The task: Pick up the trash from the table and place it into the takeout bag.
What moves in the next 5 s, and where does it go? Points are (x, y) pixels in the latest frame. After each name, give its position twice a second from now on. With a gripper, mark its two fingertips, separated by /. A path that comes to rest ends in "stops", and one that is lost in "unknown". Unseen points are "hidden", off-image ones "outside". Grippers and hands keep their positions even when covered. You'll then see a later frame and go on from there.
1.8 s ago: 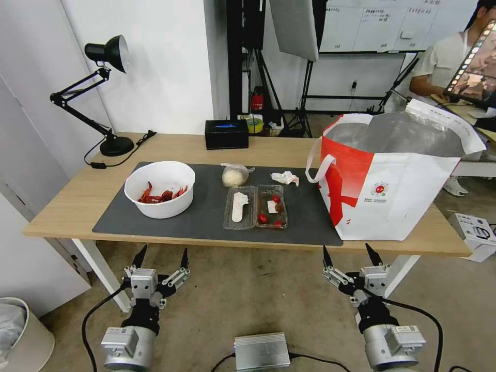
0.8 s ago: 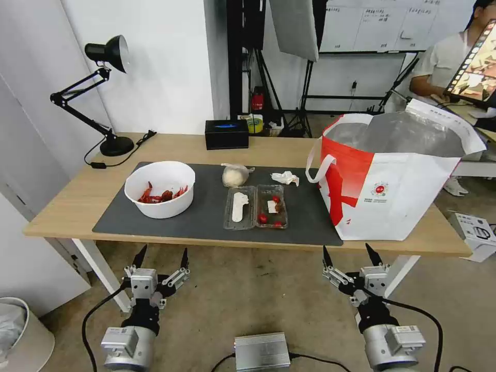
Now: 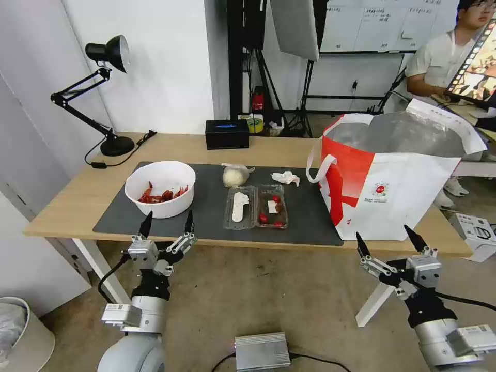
robot's left gripper: (151, 215)/(191, 212) (152, 218)/(193, 216) (156, 223)/(195, 222) (191, 237)/(221, 228) (231, 247)/(251, 227) (241, 240)/(258, 218) (243, 236)/(261, 214) (249, 235)/(266, 212) (249, 232)/(266, 209) (246, 231)/(262, 207) (245, 228)/(260, 203)
robot's right gripper: (405, 229)/(358, 236) (401, 230)/(355, 237) (390, 224)/(346, 231) (383, 222)/(342, 230) (384, 224)/(342, 231) (388, 226)/(345, 233) (390, 227)/(347, 234) stops

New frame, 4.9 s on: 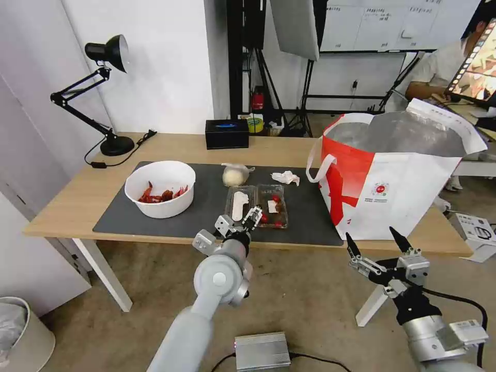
clear plastic tomato container: (256, 207) (257, 205) (260, 203) (266, 201) (271, 201) stops
robot's left gripper: (246, 229)/(260, 205) (244, 225)/(259, 200) (241, 216)/(256, 192) (247, 211)/(261, 187) (263, 212)/(279, 188) (272, 211)/(288, 188) (275, 201)/(292, 193) (278, 200)/(281, 201) (279, 210)/(279, 210) (275, 214)/(275, 214) (273, 213)/(273, 213)
robot's right gripper: (390, 230)/(347, 236) (390, 231)/(347, 236) (387, 231)/(344, 237) (389, 232)/(345, 238) (392, 233)/(348, 239) (394, 234)/(350, 239) (394, 234)/(350, 239) (395, 235)/(350, 240) (393, 234)/(350, 239) (379, 233)/(346, 230) (363, 226)/(342, 214)

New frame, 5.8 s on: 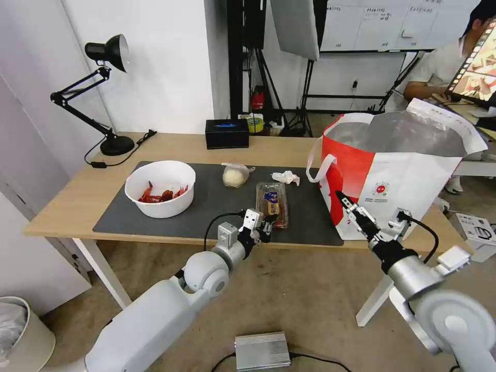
robot's right gripper: (350, 211)/(337, 194) (339, 213)/(325, 195) (327, 213)/(313, 195) (313, 206)/(299, 188) (304, 201)/(288, 183) (294, 202)/(279, 184) (291, 200)/(274, 182) (284, 198)/(267, 181) (280, 199)/(263, 182) (279, 202)/(262, 184) (279, 203)/(262, 185)

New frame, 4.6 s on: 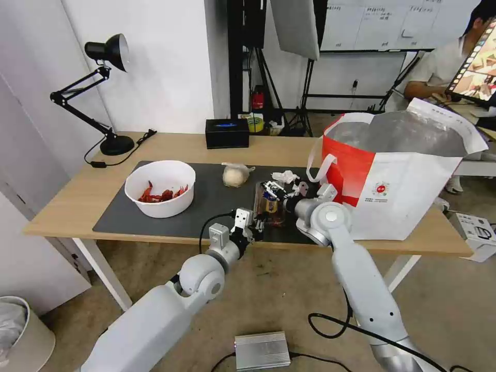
clear plastic tomato container: (270, 204) (270, 204) (270, 204) (270, 204) (270, 204) (269, 202) (268, 199) (267, 195) (268, 177) (275, 148) (300, 120)
robot's left gripper: (268, 213)/(268, 213) (270, 212)/(270, 212) (270, 212)/(270, 212) (269, 211)/(269, 211) (262, 207)/(262, 207) (237, 204)/(237, 204) (225, 207)/(236, 208) (212, 214)/(240, 218) (203, 214)/(234, 218) stops
robot's right gripper: (279, 202)/(262, 184) (280, 204)/(262, 186) (279, 206)/(270, 197) (277, 202)/(276, 201) (276, 202)/(276, 202) (275, 202)/(275, 202) (272, 195)/(272, 195) (274, 189)/(273, 189) (272, 171)/(271, 171) (278, 138)/(278, 138) (310, 106)/(309, 106)

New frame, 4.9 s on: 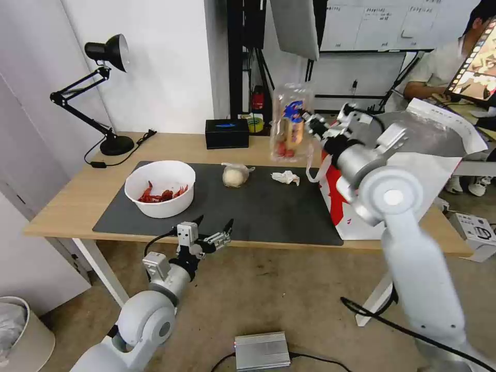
clear plastic tomato container: (291, 123) (333, 105) (360, 101) (386, 97) (393, 115) (389, 120) (385, 123) hidden hidden hidden hidden
robot's left gripper: (202, 217)/(233, 220) (205, 219)/(236, 223) (207, 222)/(237, 225) (209, 223)/(239, 226) (211, 222)/(242, 225) (212, 222)/(243, 225) (213, 221)/(243, 224) (212, 220)/(243, 223) (212, 220)/(242, 223) (208, 220)/(239, 223) (192, 211)/(223, 217)
robot's right gripper: (301, 111)/(301, 111) (346, 94)/(345, 94) (382, 85)/(382, 85) (399, 88)/(399, 87) (404, 105)/(404, 105) (401, 110)/(401, 110) (397, 113)/(396, 113) (402, 119)/(389, 108) (411, 125)/(386, 104) (399, 117)/(377, 95) (343, 160)/(313, 165)

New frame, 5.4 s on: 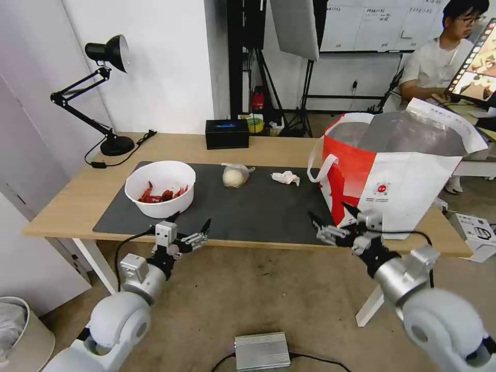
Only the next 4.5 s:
robot's left gripper: (178, 213)/(210, 220) (160, 219)/(193, 227) (157, 223)/(190, 231) (157, 225)/(190, 233) (162, 222)/(195, 230) (164, 224)/(198, 231) (164, 226)/(197, 233) (163, 227)/(196, 234) (164, 230)/(196, 236) (163, 231)/(196, 237)
robot's right gripper: (342, 204)/(309, 214) (346, 233)/(312, 240) (348, 237)/(315, 244) (349, 237)/(315, 244) (341, 213)/(307, 219) (322, 193)/(291, 198) (311, 185)/(282, 189) (297, 181)/(267, 181) (287, 175)/(259, 175) (282, 170)/(254, 170)

